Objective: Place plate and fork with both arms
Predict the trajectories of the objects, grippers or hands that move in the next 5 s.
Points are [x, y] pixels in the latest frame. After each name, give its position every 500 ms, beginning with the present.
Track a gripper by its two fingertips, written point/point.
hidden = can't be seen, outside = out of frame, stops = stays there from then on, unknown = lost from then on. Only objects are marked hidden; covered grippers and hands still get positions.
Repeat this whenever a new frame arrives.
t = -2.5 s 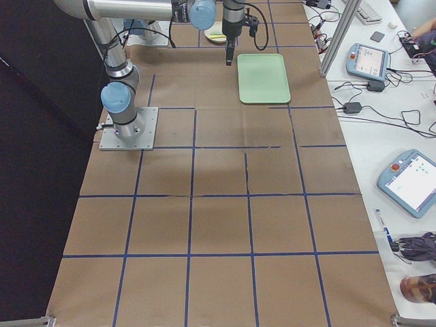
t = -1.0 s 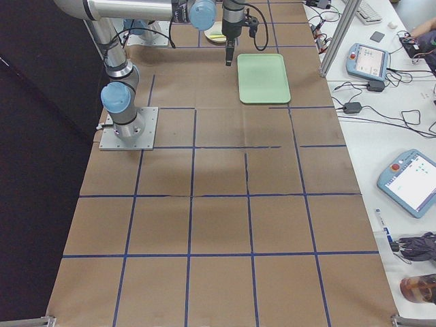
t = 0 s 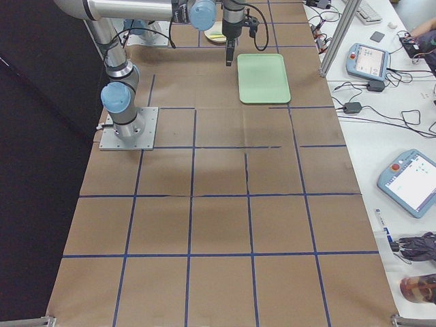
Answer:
white round plate: [220, 32] [220, 32] [220, 32] [220, 32] [220, 32] [220, 32] [220, 32] [220, 32] [222, 32] [224, 32] [229, 38]
yellow fork: [221, 37] [221, 37] [221, 37] [221, 37] [221, 37] [221, 37] [221, 37] [221, 37] [222, 37] [224, 37] [229, 43]
pale green spoon: [221, 33] [221, 33] [221, 33] [221, 33] [221, 33] [221, 33] [221, 33] [222, 33] [223, 33] [225, 33] [231, 39]
robot's left gripper: [225, 1]/[224, 9] [225, 1]/[223, 9] [221, 1]/[220, 9] [215, 6]/[216, 12] [215, 11]/[216, 16] [216, 16]/[217, 21] [216, 20]/[217, 23] [216, 22]/[217, 24] [217, 23]/[217, 24] [220, 23]/[220, 23] [227, 27]/[227, 27]

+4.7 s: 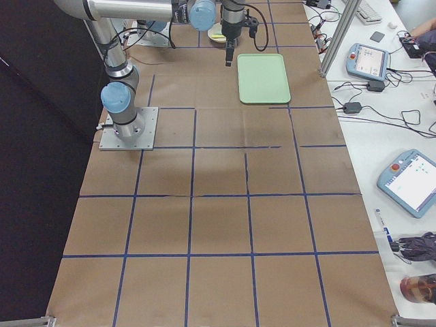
white round plate: [224, 32] [232, 41] [240, 49] [248, 61] [256, 71] [258, 72] stops
yellow fork: [224, 37] [232, 45] [240, 54] [248, 66] [255, 76] [257, 76] stops
pale green spoon: [225, 33] [233, 41] [241, 50] [250, 62] [257, 72] [260, 73] stops
robot's left gripper: [222, 24]/[222, 24] [229, 30]/[229, 30] [242, 43]/[242, 43] [253, 59]/[253, 59] [258, 61]/[258, 61] [259, 62]/[259, 62] [259, 58]/[259, 61] [256, 36]/[254, 43] [240, 8]/[237, 16] outside outside
robot's right gripper: [229, 52]/[228, 66] [229, 52]/[228, 66] [229, 52]/[228, 66] [229, 52]/[228, 66] [229, 52]/[228, 66] [229, 52]/[228, 66] [229, 53]/[228, 66] [229, 52]/[228, 66] [232, 51]/[230, 65] [242, 51]/[240, 64] [258, 46]/[256, 58]

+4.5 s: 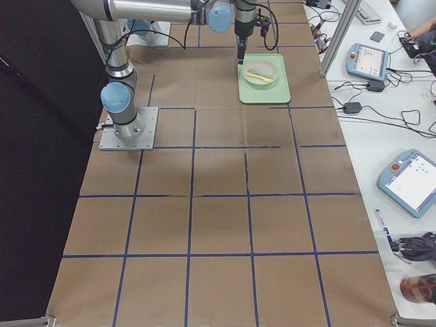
robot's right gripper: [243, 51]/[240, 64] [259, 46]/[256, 58] [268, 52]/[266, 63] [267, 61]/[265, 70] [263, 69]/[262, 75] [261, 72]/[260, 78] [258, 74]/[257, 80] [259, 75]/[258, 81] [259, 77]/[258, 80] [261, 74]/[260, 76] [262, 69]/[262, 71]

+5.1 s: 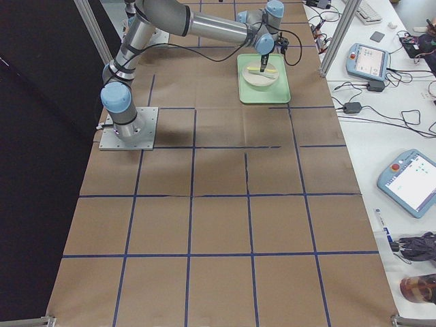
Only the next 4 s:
yellow fork: [262, 69] [263, 82] [264, 93] stops
robot's right gripper: [262, 69]/[262, 71] [265, 82]/[265, 84] [264, 93]/[264, 95] [264, 93]/[265, 95] [267, 86]/[267, 94] [260, 66]/[261, 78] [242, 55]/[242, 68] [227, 49]/[226, 63] [228, 50]/[227, 64]

